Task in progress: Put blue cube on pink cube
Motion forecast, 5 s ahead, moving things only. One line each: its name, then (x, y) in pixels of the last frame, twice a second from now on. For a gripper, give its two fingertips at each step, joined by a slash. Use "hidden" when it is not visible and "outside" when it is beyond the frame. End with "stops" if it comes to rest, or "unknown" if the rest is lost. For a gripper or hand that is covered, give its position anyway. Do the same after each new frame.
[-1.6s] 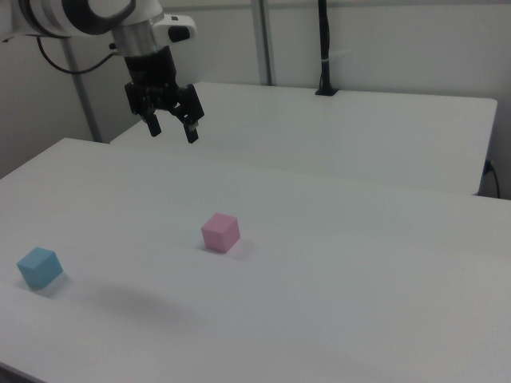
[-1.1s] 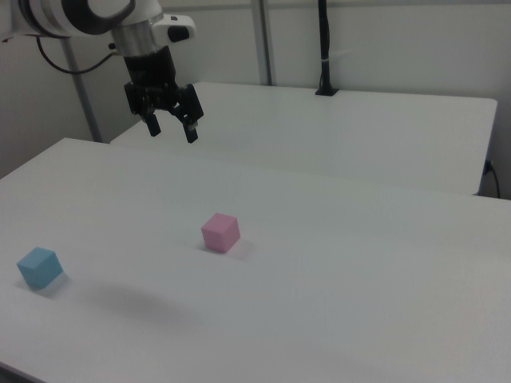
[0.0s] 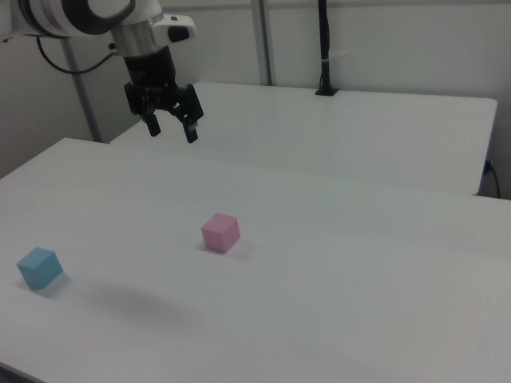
gripper: (194, 141)/(159, 136) (194, 141)/(159, 136) (194, 141)/(159, 136) (194, 141)/(159, 136) (193, 142)/(159, 136) (193, 142)/(159, 136) (194, 142)/(159, 137) (194, 143)/(160, 138) (168, 162)/(133, 157) (107, 179)/(70, 173) (56, 215)/(23, 209)

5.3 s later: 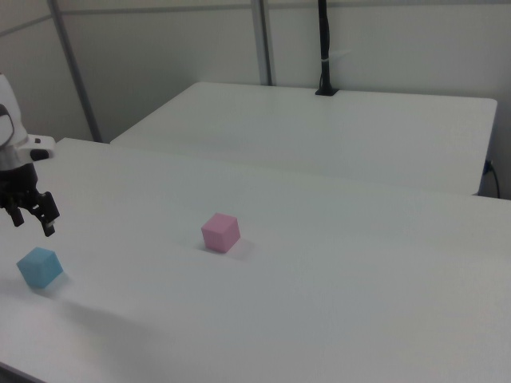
blue cube: (40, 267) (40, 267) (40, 267) (40, 267) (83, 234) (129, 199) (165, 180) (182, 188) (198, 196) (211, 204) (215, 210)
gripper: (49, 234)/(19, 226) (40, 251)/(13, 241) (50, 260)/(24, 252) (48, 269)/(25, 262) (55, 255)/(40, 250) (126, 203)/(108, 199) (185, 175)/(163, 173) (200, 181)/(182, 174) (212, 197)/(194, 191) (221, 205)/(204, 199) (224, 212)/(207, 206)

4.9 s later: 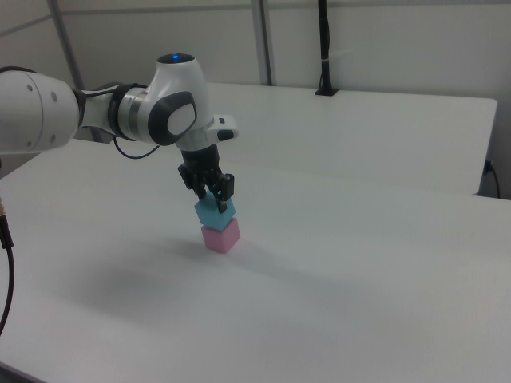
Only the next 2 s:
gripper: (224, 211)/(207, 206) (230, 215)/(207, 209) (233, 213)/(204, 206) (209, 168)/(182, 159) (190, 137)/(155, 131)

